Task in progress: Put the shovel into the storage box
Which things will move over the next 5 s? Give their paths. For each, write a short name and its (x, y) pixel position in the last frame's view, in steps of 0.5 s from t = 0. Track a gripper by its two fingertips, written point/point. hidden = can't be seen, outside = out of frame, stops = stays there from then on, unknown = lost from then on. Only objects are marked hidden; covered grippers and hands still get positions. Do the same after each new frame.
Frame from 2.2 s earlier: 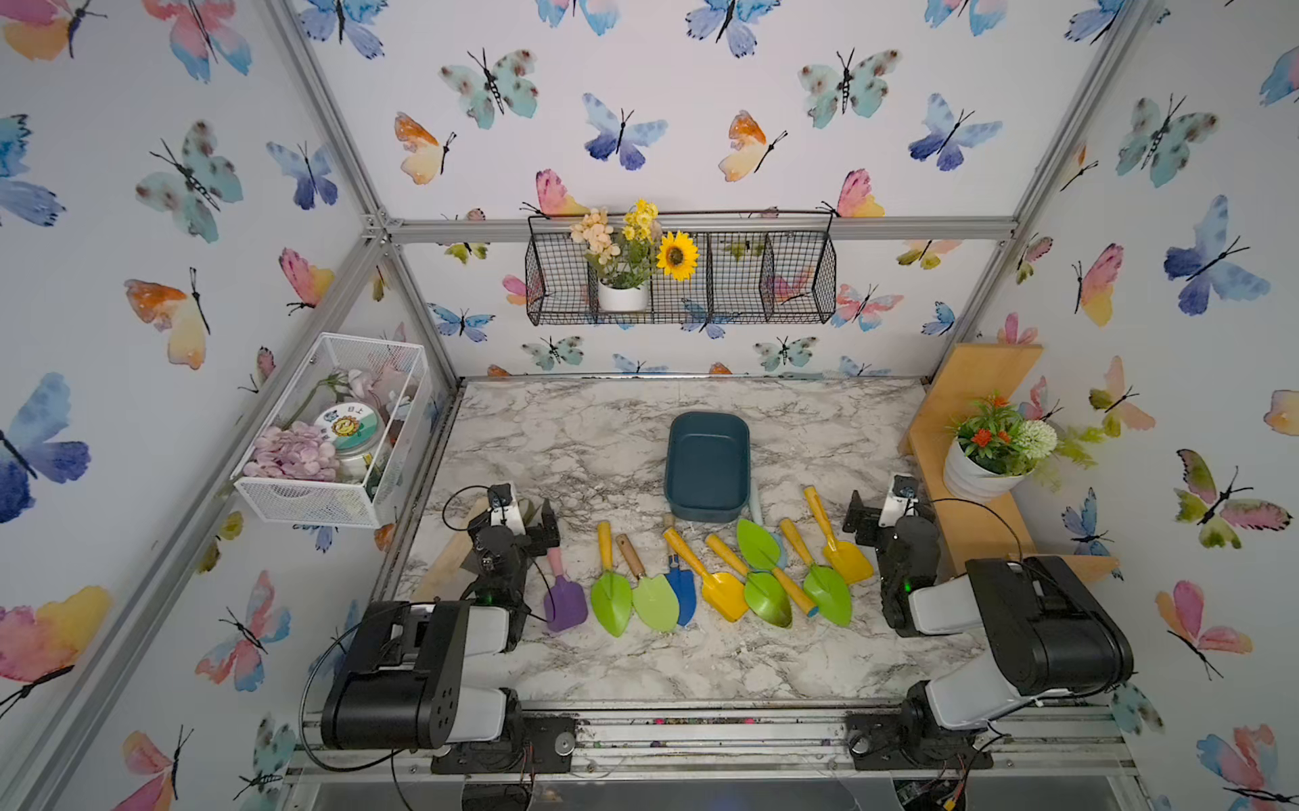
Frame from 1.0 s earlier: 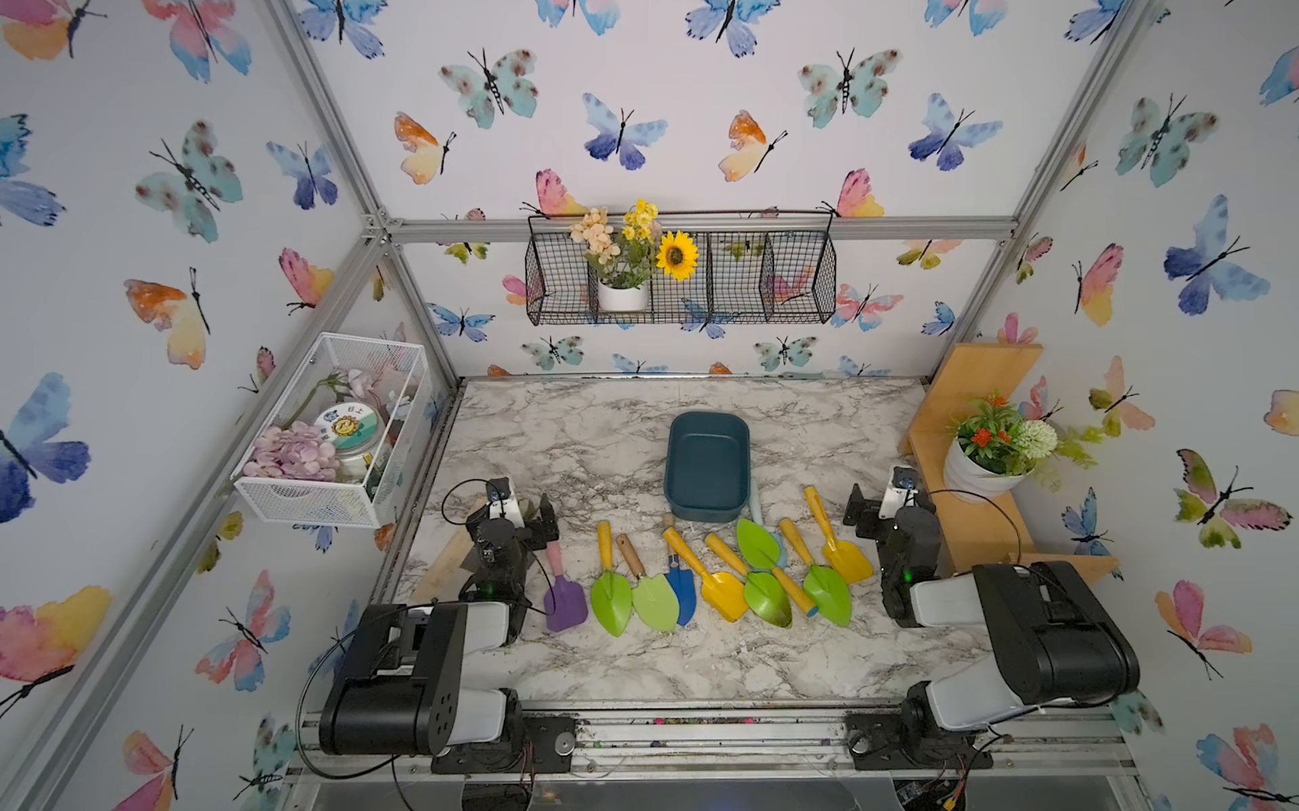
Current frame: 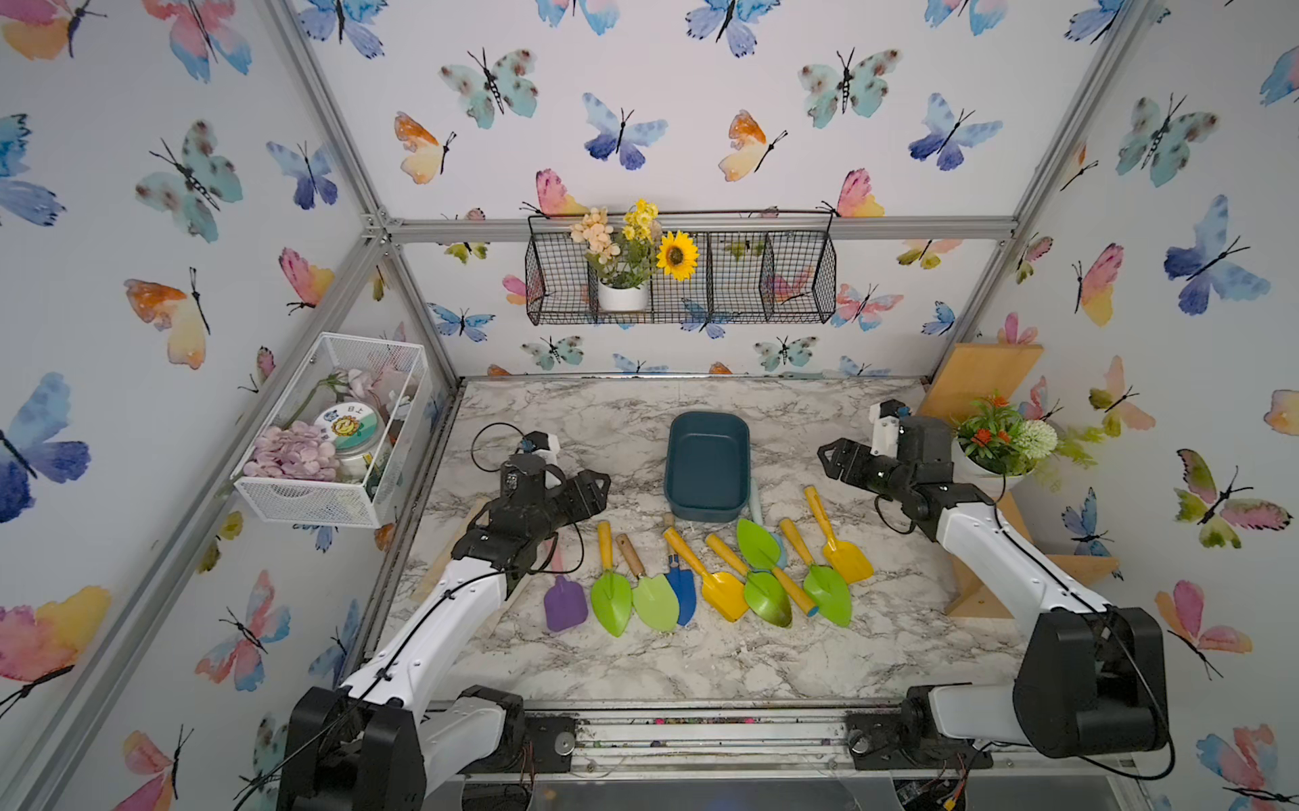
yellow square-bladed shovel: (836, 537) (836, 537) (836, 537) (836, 536) (834, 527) (814, 497) (762, 473) (729, 460) (725, 466) stops
left gripper: (591, 472)/(609, 483) (611, 483)/(628, 496) (625, 492)/(642, 508) (637, 499)/(654, 517) (637, 501)/(654, 519) (637, 501)/(653, 519) (636, 501)/(652, 519) (635, 502)/(652, 520) (635, 504)/(651, 522) (629, 507)/(645, 525) (619, 511)/(635, 529)
right gripper: (818, 452)/(838, 442) (817, 478)/(840, 470) (817, 504)/(843, 497) (818, 524)/(844, 519) (825, 512)/(840, 511) (806, 483)/(820, 483) (755, 459)/(769, 459) (723, 446)/(737, 446) (718, 450)/(737, 450) (720, 451)/(746, 450) (733, 448)/(759, 446)

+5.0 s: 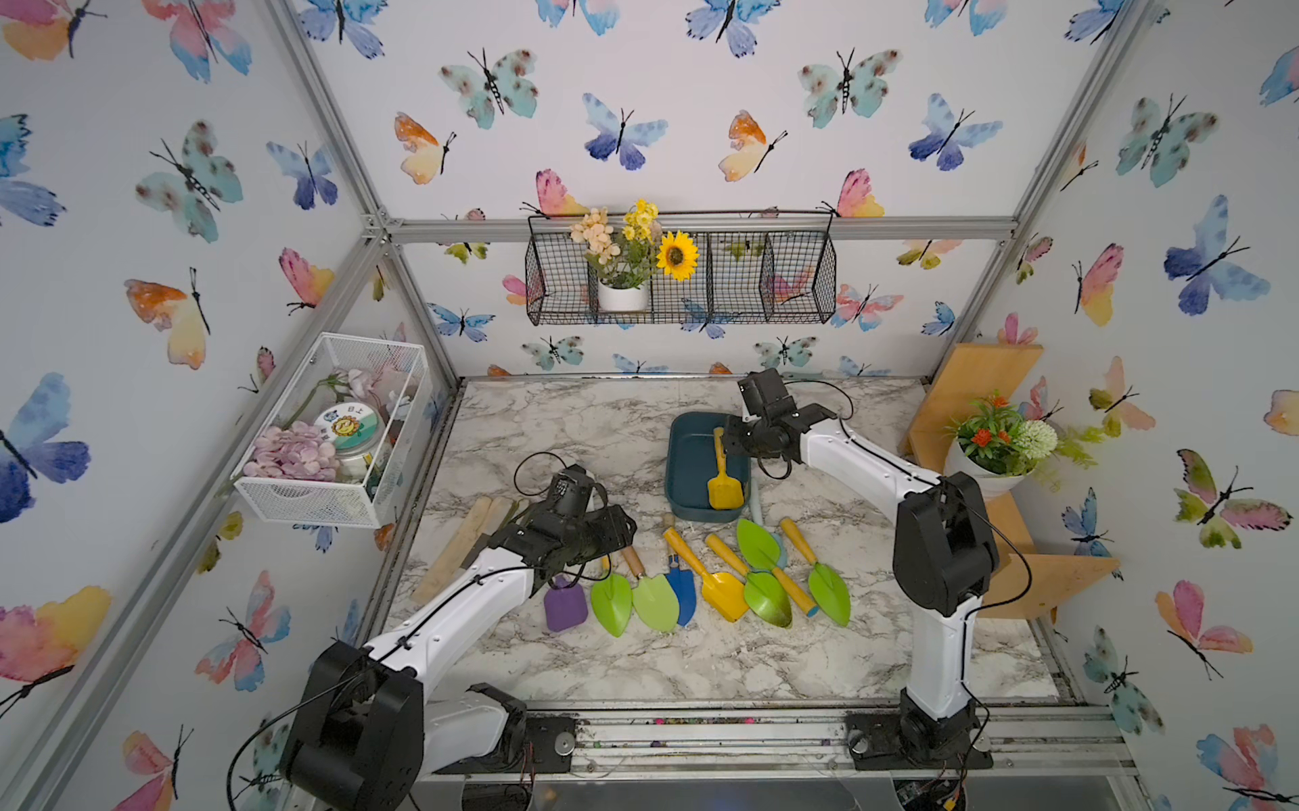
purple shovel with pink handle: (562, 582) (562, 582) (562, 582) (562, 582) (563, 582) (564, 580) (570, 564) (607, 522) (659, 485) (692, 463) (694, 466)
left gripper: (619, 511)/(635, 529) (601, 525)/(622, 540) (582, 539)/(609, 551) (560, 560)/(592, 560) (544, 575)/(576, 567) (552, 570)/(566, 566) (562, 556)/(576, 551) (601, 512)/(613, 510) (653, 474)/(665, 474) (687, 453)/(699, 453) (690, 459)/(702, 459)
right gripper: (733, 448)/(759, 446) (741, 478)/(758, 466) (749, 509)/(757, 487) (747, 518)/(756, 496) (745, 525)/(755, 503) (745, 525)/(755, 503) (745, 525)/(755, 503) (748, 524)/(759, 500) (756, 531)/(767, 508) (762, 537)/(772, 514) (763, 539)/(773, 517)

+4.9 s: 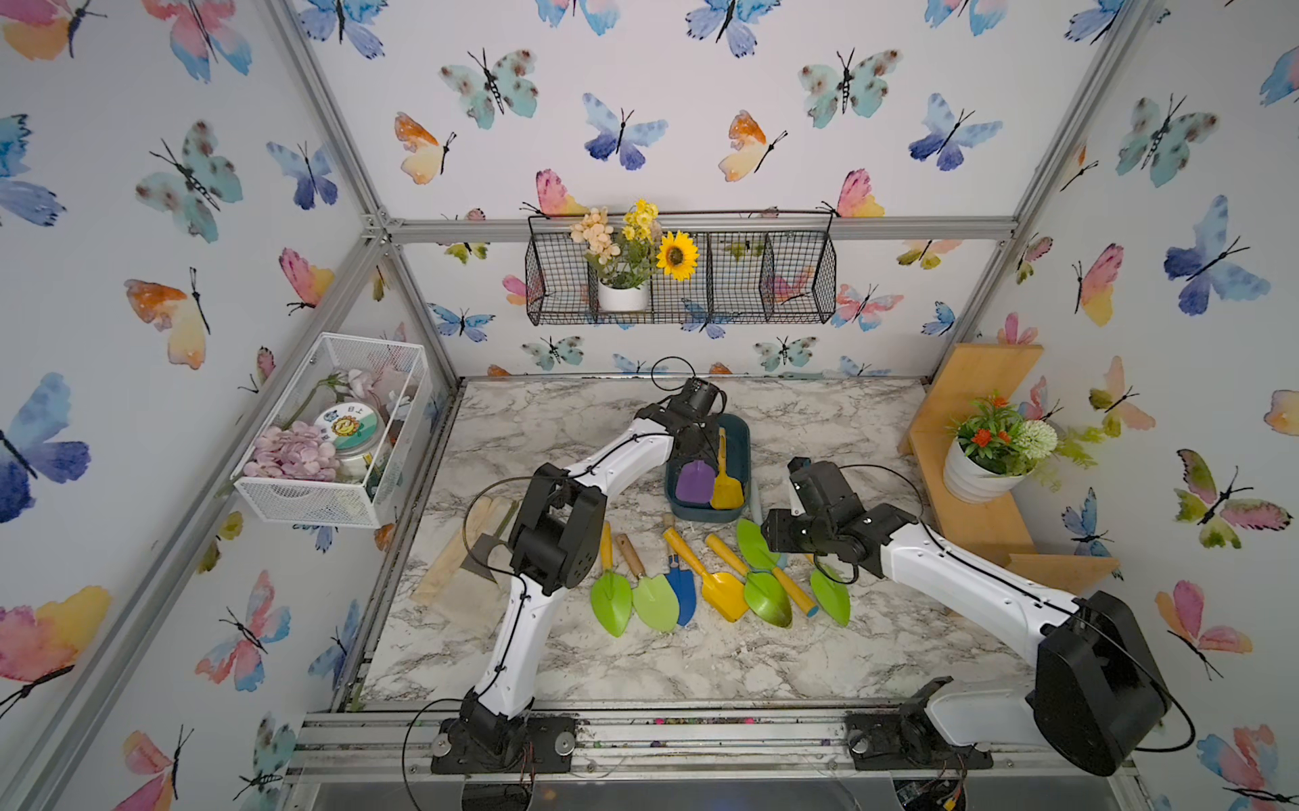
green shovel with yellow handle: (609, 582) (609, 582) (609, 582) (609, 582) (609, 582) (609, 582) (609, 582) (607, 582) (605, 582) (603, 574) (630, 536)
left gripper: (692, 456)/(704, 456) (681, 466)/(701, 467) (673, 469)/(705, 472) (665, 472)/(697, 476) (649, 477)/(678, 481) (596, 529)/(625, 529) (585, 556)/(617, 553) (586, 570)/(617, 564) (595, 570)/(612, 567) (597, 562)/(611, 560) (624, 524)/(638, 523)
right gripper: (763, 539)/(773, 517) (763, 539)/(773, 517) (762, 539)/(773, 517) (759, 537)/(770, 515) (755, 531)/(765, 509) (731, 534)/(743, 512) (705, 550)/(721, 530) (700, 555)/(717, 535) (700, 554)/(717, 534) (700, 550)/(717, 530) (709, 542)/(725, 522)

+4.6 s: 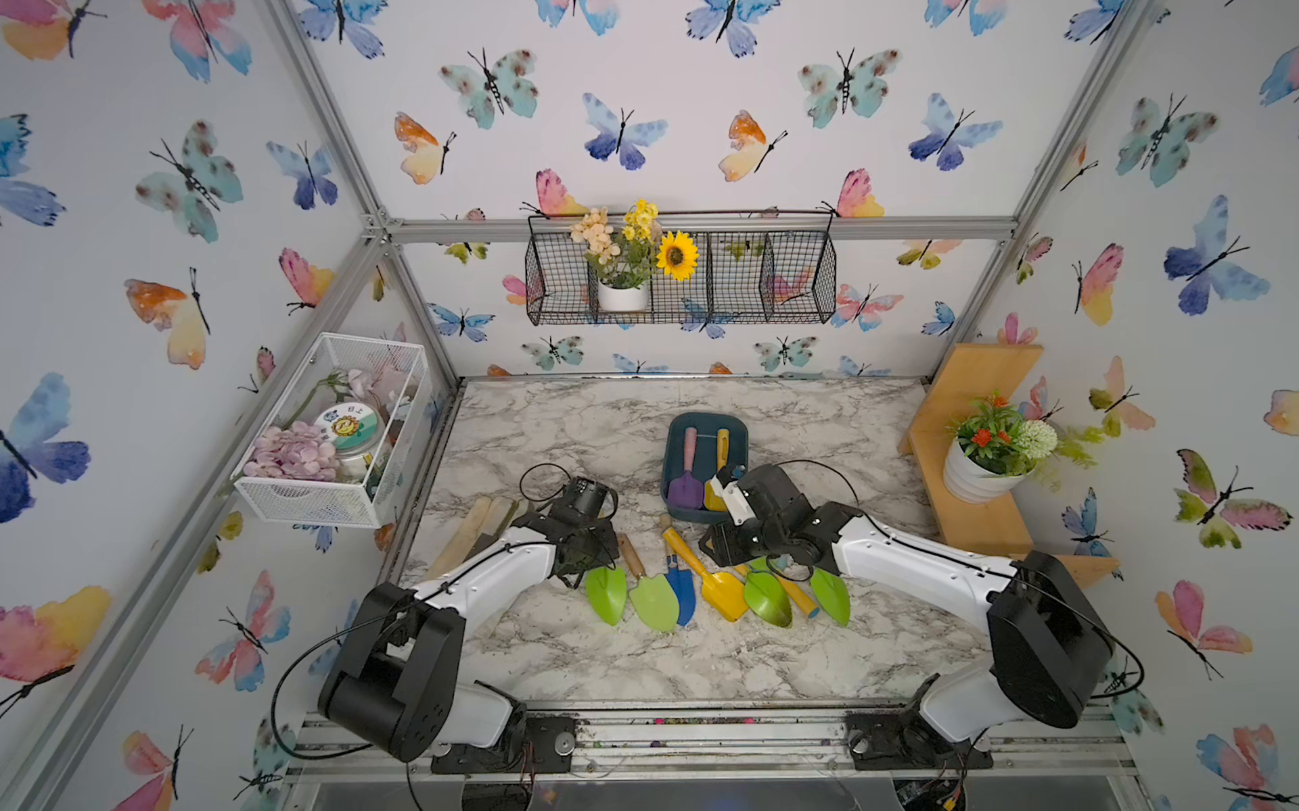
green shovel with yellow handle: (603, 572) (637, 527) (671, 485) (693, 460) (698, 463) (698, 469) stops
left gripper: (597, 560)/(611, 558) (631, 515)/(645, 514) (665, 472)/(679, 472) (687, 449)/(701, 449) (692, 453)/(706, 453) (690, 460)/(708, 461) (682, 468)/(714, 472) (669, 462)/(700, 467) (650, 474)/(680, 480) (633, 504)/(664, 506) (619, 539)/(651, 536)
right gripper: (700, 549)/(717, 529) (712, 541)/(727, 520) (723, 538)/(737, 517) (731, 543)/(745, 521) (735, 545)/(749, 523) (735, 545)/(749, 523) (735, 545)/(749, 523) (732, 542)/(746, 520) (729, 541)/(744, 519) (723, 541)/(737, 520) (712, 541)/(728, 521)

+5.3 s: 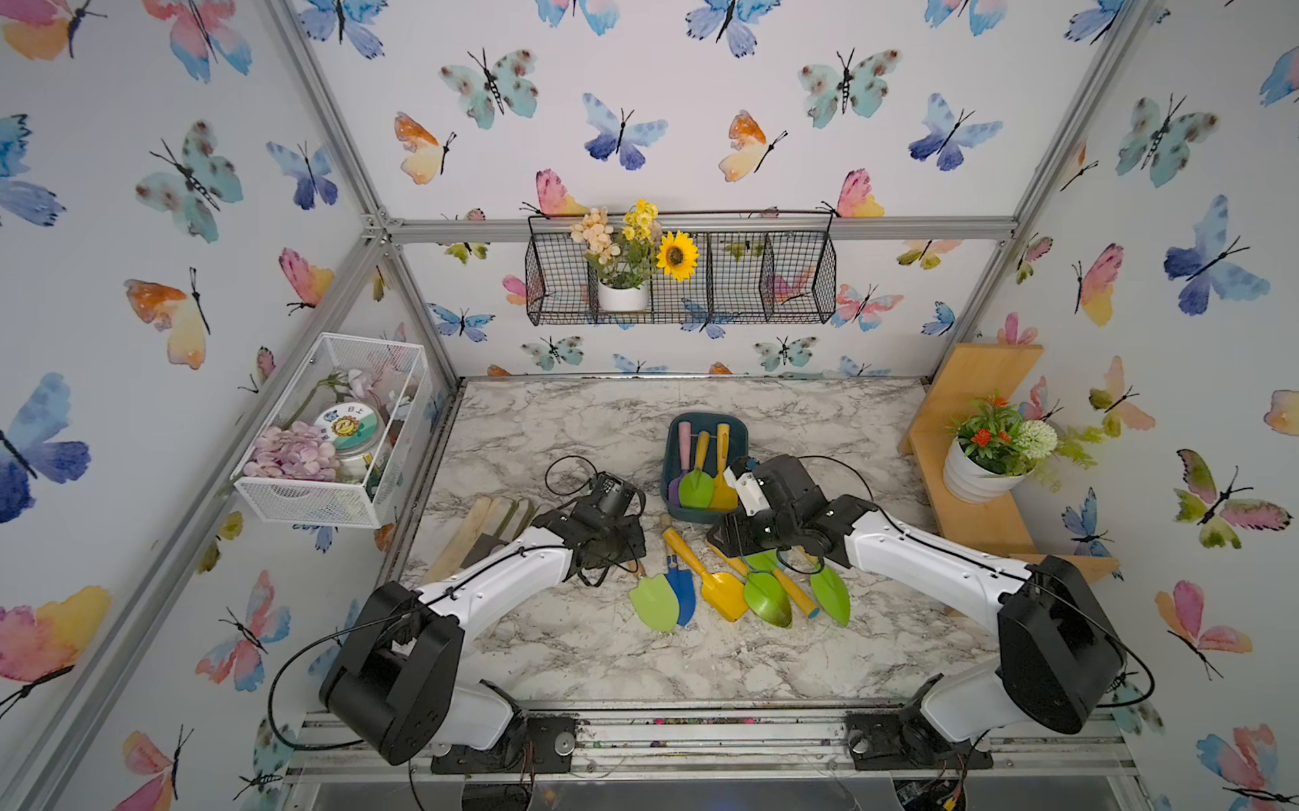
pale green shovel with wooden handle: (647, 586) (647, 586) (644, 584) (639, 582) (634, 583) (640, 559) (663, 507) (685, 476) (691, 462) (687, 466) (686, 473)
left gripper: (611, 560)/(643, 554) (614, 571)/(645, 562) (621, 571)/(645, 565) (629, 568)/(643, 566) (627, 566)/(641, 566) (632, 542)/(646, 542) (655, 489)/(669, 490) (680, 460)/(693, 461) (686, 447)/(699, 449) (684, 453)/(696, 457) (673, 461)/(704, 467)
right gripper: (706, 541)/(723, 521) (703, 543)/(719, 523) (703, 543)/(719, 523) (704, 543)/(721, 523) (707, 541)/(723, 521) (716, 535)/(731, 514) (735, 529)/(748, 507) (741, 533)/(754, 513) stops

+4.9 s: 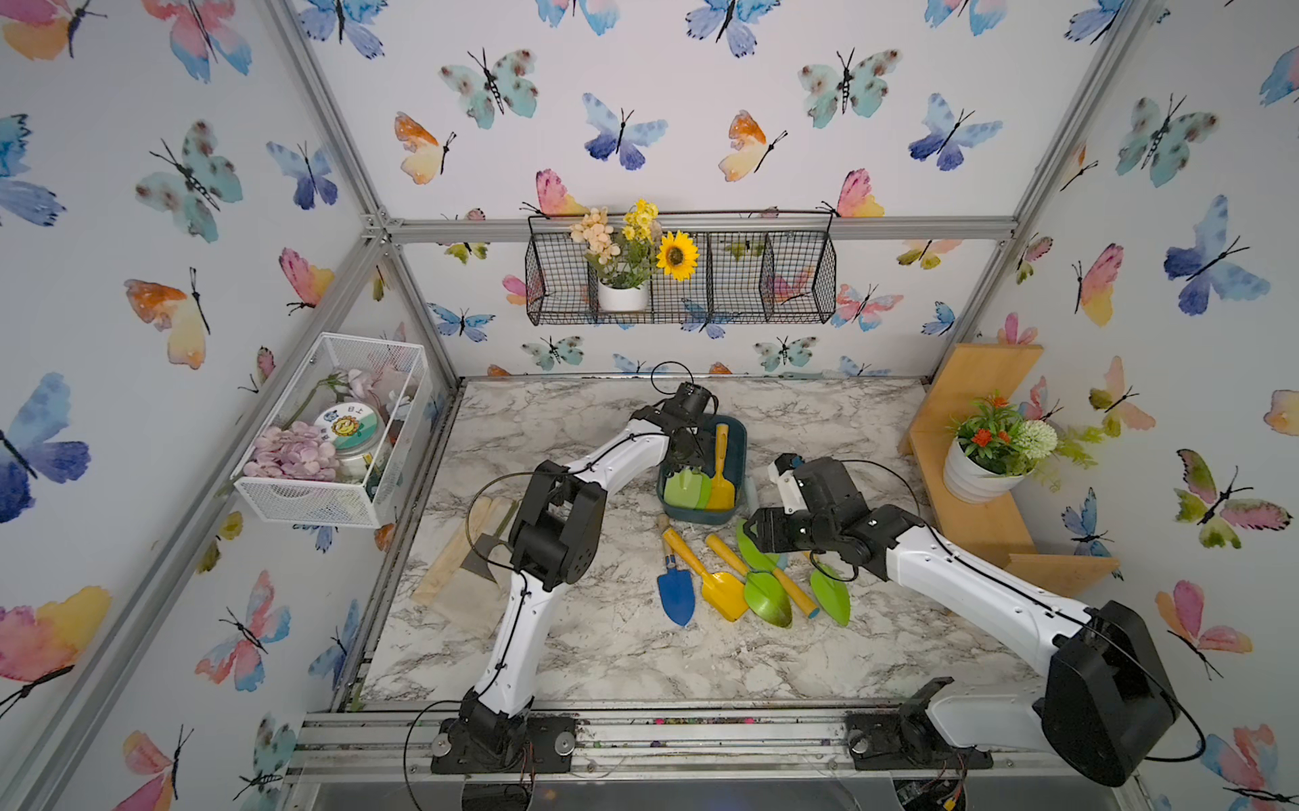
left gripper: (676, 460)/(706, 466) (661, 462)/(693, 468) (648, 466)/(681, 472) (649, 465)/(673, 470) (647, 463)/(669, 467) (637, 463)/(664, 469) (627, 464)/(659, 470) (615, 495)/(646, 498) (603, 533)/(631, 532) (593, 564)/(619, 560) (594, 566)/(620, 562)
right gripper: (743, 535)/(757, 515) (743, 537)/(757, 516) (743, 537)/(757, 517) (743, 537)/(757, 517) (742, 537)/(756, 516) (741, 536)/(755, 515) (739, 535)/(753, 513) (723, 547)/(740, 526) (704, 562)/(724, 542) (688, 574)/(711, 557) (690, 577)/(712, 564)

